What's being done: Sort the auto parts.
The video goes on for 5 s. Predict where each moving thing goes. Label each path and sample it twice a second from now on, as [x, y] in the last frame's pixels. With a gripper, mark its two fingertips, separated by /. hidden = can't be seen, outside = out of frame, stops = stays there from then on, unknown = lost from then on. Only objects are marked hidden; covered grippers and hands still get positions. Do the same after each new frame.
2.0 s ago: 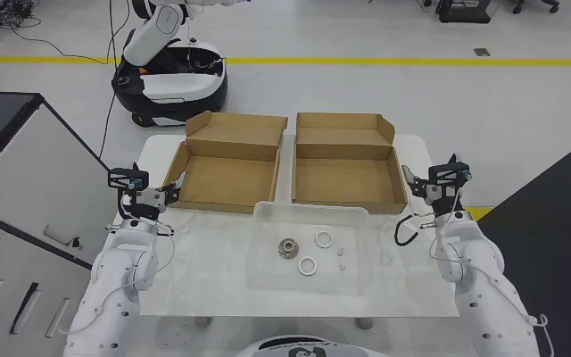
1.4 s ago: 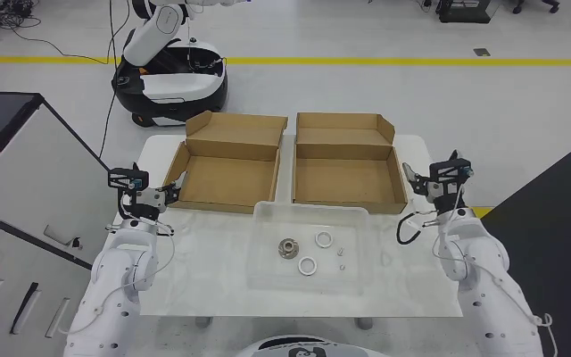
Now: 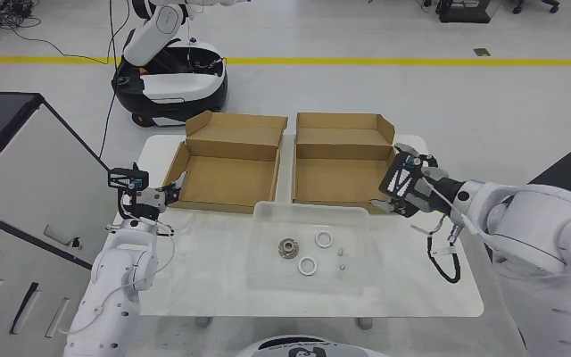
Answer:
robot's right gripper: [368, 208]/[400, 146] [353, 239]/[369, 171] [362, 267]/[368, 198] [363, 273]/[366, 209] [351, 280]/[354, 219] [347, 284]/[351, 224] [344, 278]/[349, 225] [342, 269]/[347, 230] [341, 266]/[345, 237] [341, 263]/[346, 237] [338, 262]/[342, 236]

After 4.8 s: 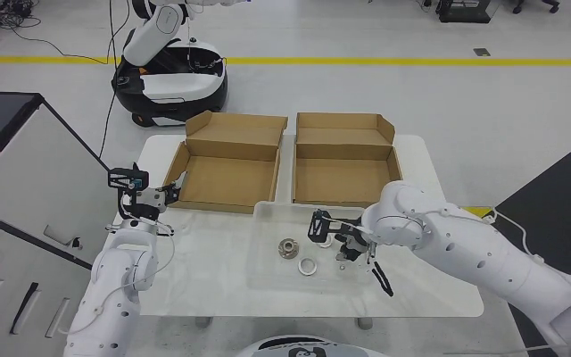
small silver bolt: hidden hidden hidden hidden [339, 254] [336, 253] [331, 253] [328, 253] stops
robot's right gripper: [339, 262]/[343, 236] [336, 261]/[341, 236] [336, 258]/[341, 236] [337, 261]/[341, 239] [339, 252]/[339, 251] [337, 250]/[337, 249] [331, 249]/[331, 249] stops

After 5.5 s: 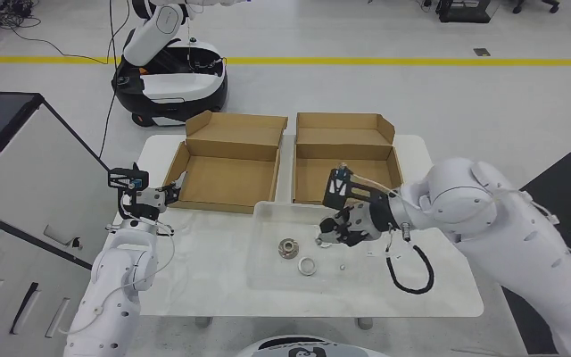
small silver bolt: [319, 241] [340, 241] [361, 241] [385, 248] [408, 257] [420, 233] [404, 214] [404, 201] [410, 188] [416, 176] [362, 169]
robot's right gripper: [321, 236]/[321, 235] [349, 237]/[349, 237] [363, 233]/[362, 232] [385, 230]/[384, 230] [398, 246]/[396, 246] [412, 226]/[410, 226] [405, 214]/[404, 215] [329, 198]/[328, 198] [346, 192]/[345, 193] [396, 177]/[395, 178] [351, 166]/[349, 167]

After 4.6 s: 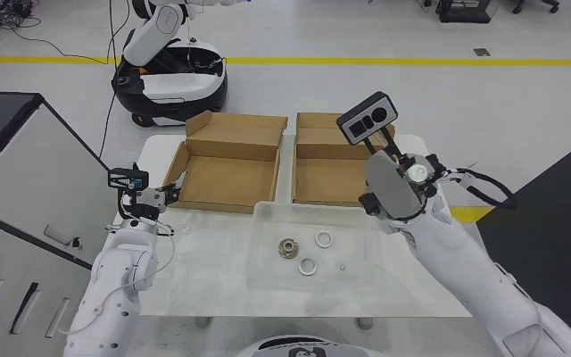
small silver bolt: [417, 173] [349, 168] [367, 177] [367, 177] [367, 177] [334, 137] [325, 122] [336, 131] [349, 144] [361, 157] [367, 172]
robot's right gripper: [404, 173]/[402, 174] [344, 167]/[343, 168] [361, 175]/[359, 176] [360, 175]/[359, 176] [360, 175]/[359, 176] [321, 114]/[320, 115] [336, 124]/[336, 124] [336, 119]/[336, 119] [347, 139]/[348, 139] [362, 154]/[363, 153] [367, 169]/[368, 169]

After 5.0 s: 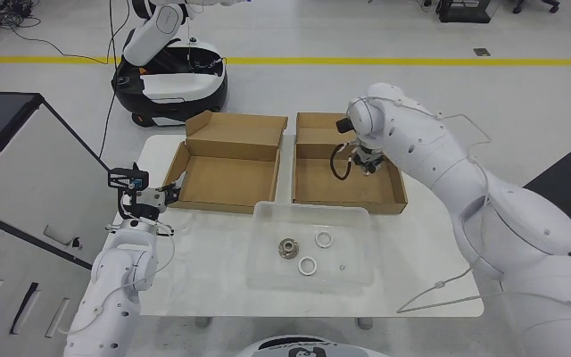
robot's right gripper: [367, 169]/[368, 169] [365, 170]/[365, 170] [362, 169]/[363, 169] [350, 171]/[369, 168] [334, 159]/[377, 154] [330, 152]/[374, 147] [336, 156]/[383, 149] [335, 157]/[382, 149] [331, 170]/[373, 143] [316, 195]/[349, 154] [345, 212]/[364, 161]

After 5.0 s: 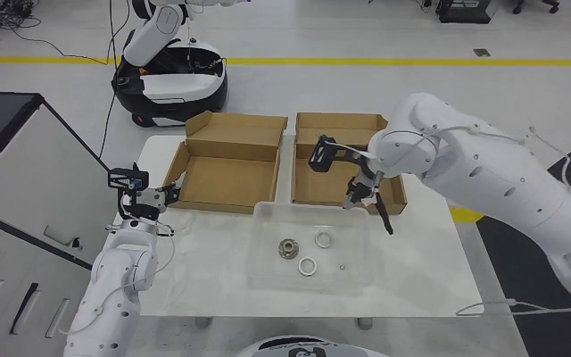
robot's right gripper: [345, 212]/[364, 161] [365, 238]/[369, 180] [368, 265]/[365, 204] [367, 265]/[364, 205] [363, 287]/[355, 225] [354, 279]/[348, 222] [346, 273]/[343, 237] [345, 269]/[344, 242] [342, 272]/[342, 246] [344, 275]/[343, 249] [343, 275]/[342, 255]

